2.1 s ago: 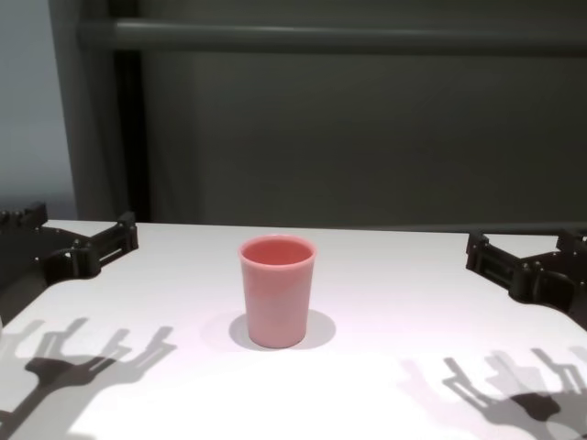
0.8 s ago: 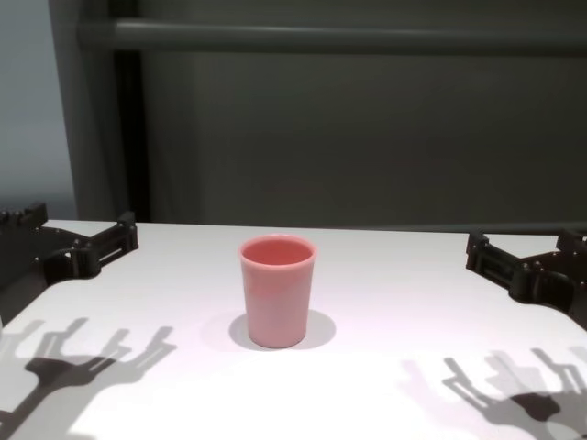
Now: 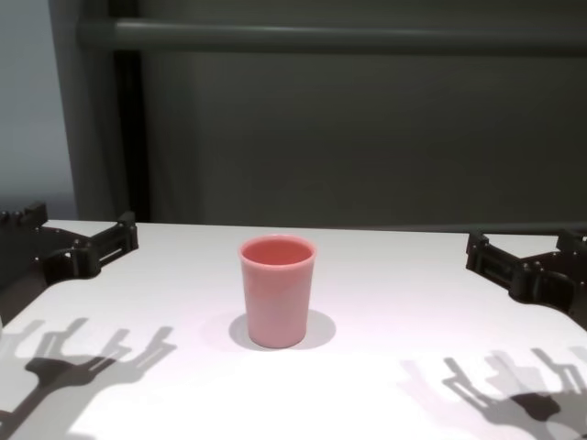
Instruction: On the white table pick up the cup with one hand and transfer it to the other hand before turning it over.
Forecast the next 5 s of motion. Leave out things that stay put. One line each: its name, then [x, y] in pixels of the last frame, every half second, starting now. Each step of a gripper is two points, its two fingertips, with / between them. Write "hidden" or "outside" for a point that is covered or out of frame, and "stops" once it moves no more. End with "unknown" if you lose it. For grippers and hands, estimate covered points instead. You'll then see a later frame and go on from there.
robot's left gripper: [42, 209]/[125, 217] [42, 209]/[125, 217] [42, 209]/[125, 217] [42, 194]/[123, 205] [45, 135]/[125, 161] [92, 76]/[161, 130] [177, 67]/[219, 151] [223, 83]/[234, 178] [239, 119]/[224, 212] [244, 174]/[210, 259] [253, 198]/[207, 274]

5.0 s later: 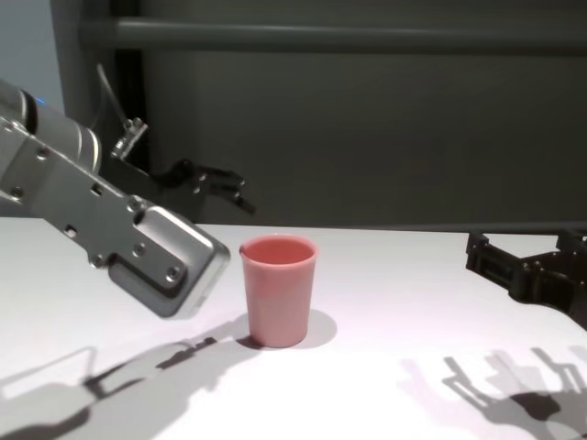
pink plastic cup: [278, 290] [278, 290] [278, 290] [278, 290] [279, 290] [282, 289] [292, 278] [296, 243] [301, 176] [305, 110] [316, 53]
robot's left gripper: [253, 198]/[207, 274] [276, 214]/[225, 285] [299, 233]/[245, 301] [302, 244]/[248, 308] [297, 257]/[252, 309] [288, 277]/[262, 307] [281, 285]/[272, 297] [287, 263]/[284, 268] [298, 207]/[296, 213] [307, 138]/[307, 144] [321, 82]/[323, 87]

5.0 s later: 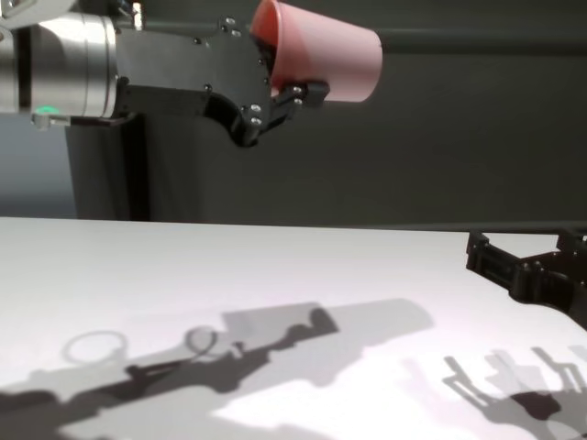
pink plastic cup: [316, 53] [327, 50] [332, 62] [330, 56] stops
robot's left gripper: [321, 82]/[323, 87] [336, 72]/[338, 76] [343, 77]/[346, 81] [340, 69]/[343, 72] stops
robot's right gripper: [477, 229]/[564, 227] [477, 229]/[564, 227] [477, 229]/[564, 227] [477, 229]/[564, 227] [477, 229]/[564, 227] [473, 218]/[559, 216] [445, 174]/[530, 175] [419, 127]/[499, 146] [434, 96]/[501, 136] [451, 73]/[486, 136] [468, 54]/[470, 131]

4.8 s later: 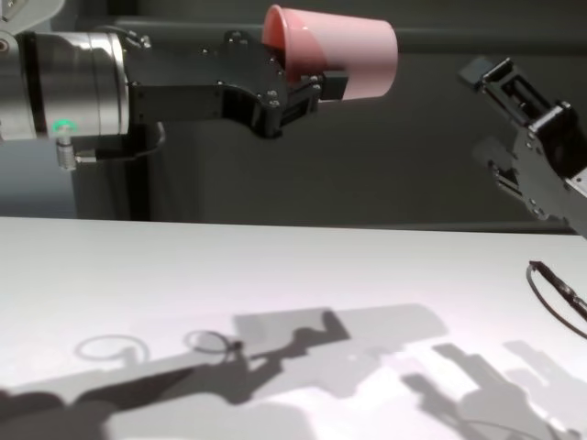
robot's right gripper: [463, 60]/[476, 132] [468, 47]/[459, 126] [445, 37]/[435, 117] [415, 27]/[408, 105] [395, 22]/[388, 98] [384, 16]/[375, 90] [376, 9]/[364, 84] [367, 0]/[352, 77] [360, 1]/[345, 77] [354, 8]/[340, 82] [354, 7]/[340, 81]

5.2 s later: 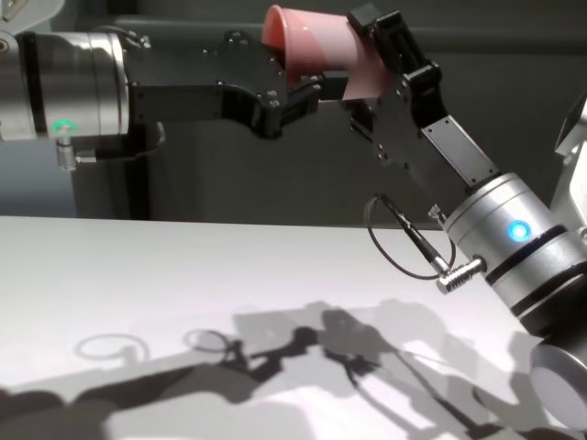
pink plastic cup: [328, 56] [328, 57] [328, 58] [327, 58] [326, 62] [326, 68] stops
robot's left gripper: [340, 70]/[342, 74] [340, 70]/[342, 74] [339, 70]/[342, 74] [340, 70]/[342, 74] [341, 68]/[345, 75] [341, 59]/[356, 81] [334, 52]/[364, 96] [313, 59]/[351, 116] [251, 46]/[296, 98] [182, 20]/[233, 64] [174, 19]/[226, 63]

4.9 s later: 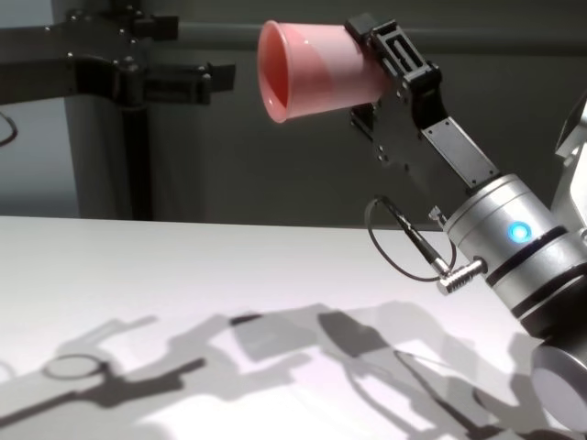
pink plastic cup: [324, 69] [324, 69] [324, 69] [324, 69] [324, 70] [324, 70] [324, 70] [324, 70] [325, 70] [328, 87] [328, 126]
robot's left gripper: [173, 20]/[225, 63] [170, 14]/[224, 54] [130, 40]/[190, 65] [78, 91]/[139, 102] [62, 141]/[123, 143] [74, 175]/[136, 173] [101, 191]/[162, 190] [112, 198]/[171, 197] [110, 196]/[170, 195] stops
robot's right gripper: [352, 15]/[341, 73] [352, 15]/[341, 73] [352, 15]/[341, 73] [352, 15]/[341, 73] [352, 15]/[341, 73] [352, 15]/[341, 73] [352, 15]/[341, 73] [352, 15]/[341, 73] [352, 15]/[345, 73] [333, 22]/[345, 76] [308, 62]/[347, 99]

